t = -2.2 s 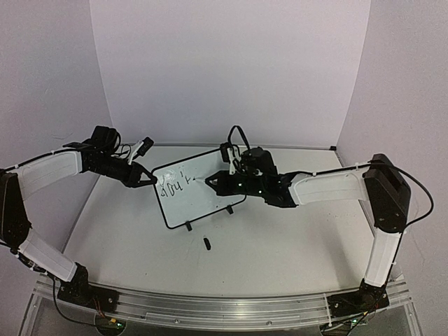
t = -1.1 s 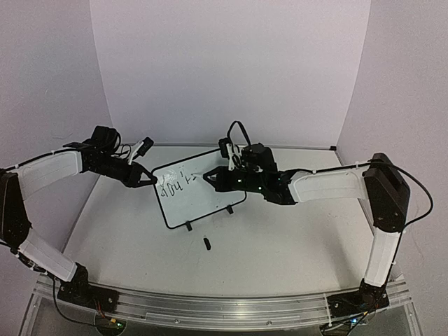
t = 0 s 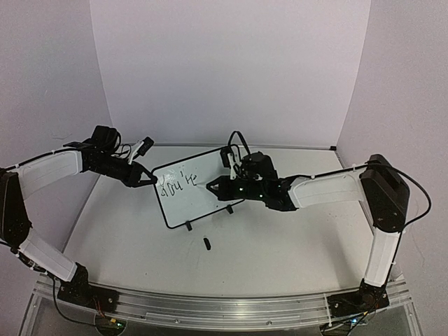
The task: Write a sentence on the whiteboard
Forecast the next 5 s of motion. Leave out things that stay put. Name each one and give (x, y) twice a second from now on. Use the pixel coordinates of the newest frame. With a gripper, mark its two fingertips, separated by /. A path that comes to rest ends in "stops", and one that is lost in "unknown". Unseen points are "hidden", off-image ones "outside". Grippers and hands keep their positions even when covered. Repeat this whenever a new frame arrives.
white marker: (206, 186) (211, 183) (224, 170) (222, 166) (218, 170) (220, 179) (222, 180) (221, 173) stops
right gripper: (206, 188)/(207, 185) (211, 185)/(212, 182) (224, 171)/(224, 168) (222, 168)/(223, 165) (218, 172)/(218, 168) (220, 181)/(221, 178) (222, 181)/(223, 178) (221, 175)/(222, 172) stops

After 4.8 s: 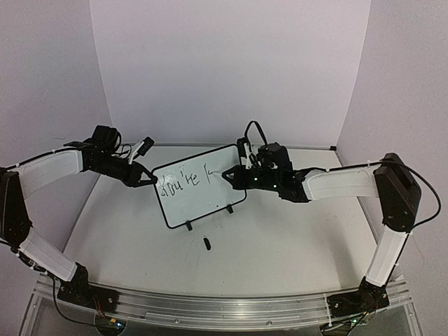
white marker: (222, 174) (221, 170) (221, 171) (225, 172) (224, 168) (226, 173) (228, 177) (229, 169) (230, 168) (231, 171) (232, 172)
right gripper: (222, 176)/(223, 173) (221, 172)/(222, 169) (221, 173)/(222, 170) (225, 174)/(225, 171) (224, 170)/(225, 167) (226, 175)/(226, 172) (228, 179)/(228, 176) (229, 170)/(229, 168) (230, 170)/(231, 167) (231, 174)/(232, 170) (232, 174)/(233, 171)

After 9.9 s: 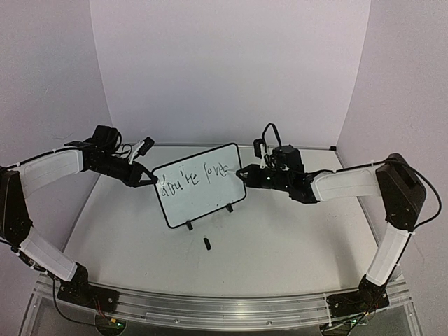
white marker: (236, 173) (236, 171) (236, 170) (237, 171) (242, 169) (254, 154) (249, 167) (235, 181) (245, 179) (244, 170) (244, 172)
right gripper: (236, 174)/(237, 171) (236, 173)/(237, 170) (236, 172)/(237, 169) (237, 173)/(238, 170) (242, 171)/(243, 167) (254, 156)/(255, 152) (249, 169)/(251, 166) (235, 183)/(236, 180) (245, 180)/(246, 177) (244, 172)/(245, 169) (244, 174)/(245, 171)

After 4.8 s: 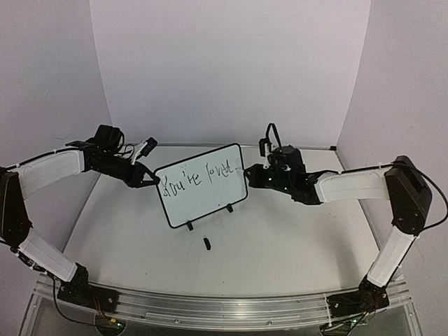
white marker: (244, 171) (244, 173) (244, 174) (225, 185) (205, 196) (194, 206) (190, 208) (189, 208) (190, 211) (191, 208) (191, 205)
right gripper: (244, 174)/(245, 170) (244, 175)/(245, 171) (244, 176)/(245, 172) (225, 187)/(225, 184) (205, 198)/(206, 195) (194, 207)/(194, 204) (190, 210)/(190, 207) (189, 210)/(189, 207) (190, 212)/(190, 209) (191, 209)/(191, 206) (191, 206)/(192, 203)

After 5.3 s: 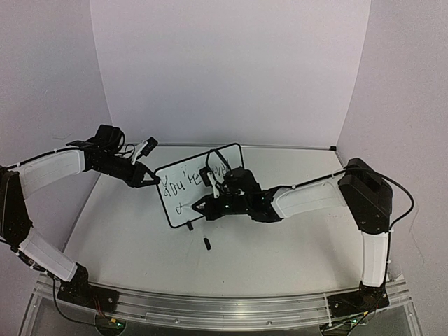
white marker: (192, 207) (196, 212) (201, 210) (197, 197) (196, 199) (199, 208) (201, 208) (200, 200) (203, 205) (204, 205) (205, 202)
right gripper: (192, 208)/(193, 205) (195, 214)/(196, 210) (200, 211)/(201, 209) (197, 199)/(198, 196) (196, 201)/(196, 198) (199, 210)/(199, 207) (201, 210)/(202, 207) (200, 202)/(200, 199) (203, 206)/(204, 203) (204, 207)/(204, 204) (205, 204)/(206, 200)

